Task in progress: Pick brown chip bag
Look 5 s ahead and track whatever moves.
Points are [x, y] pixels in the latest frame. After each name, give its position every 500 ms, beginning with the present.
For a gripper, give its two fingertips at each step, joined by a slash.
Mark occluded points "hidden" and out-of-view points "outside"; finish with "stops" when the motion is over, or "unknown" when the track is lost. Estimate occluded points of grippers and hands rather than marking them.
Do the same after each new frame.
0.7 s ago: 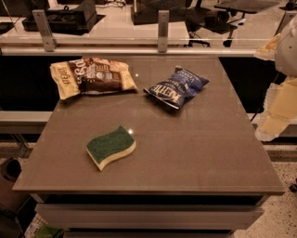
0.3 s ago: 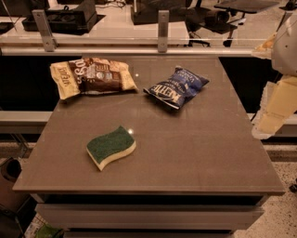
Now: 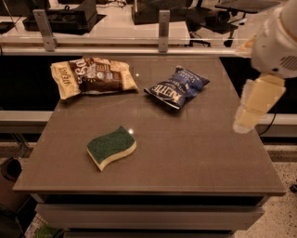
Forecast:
robot gripper: [241, 130]/[236, 53] [199, 123]/[193, 55] [165, 116]/[159, 54] [143, 105]/[143, 49] [134, 98]/[136, 45] [129, 92]/[132, 42] [122, 86]/[126, 40] [117, 86]/[121, 40] [113, 88]/[116, 42] [104, 90]/[100, 48] [99, 87]/[95, 58]

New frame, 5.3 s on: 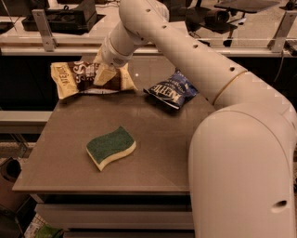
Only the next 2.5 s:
brown chip bag: [91, 79] [89, 78] [89, 77] [90, 73] [94, 64] [99, 49]
robot gripper: [97, 84]/[94, 64] [95, 80]/[94, 70] [94, 78]/[93, 71] [96, 74]/[95, 67] [102, 64]/[102, 58] [109, 51]/[109, 44]

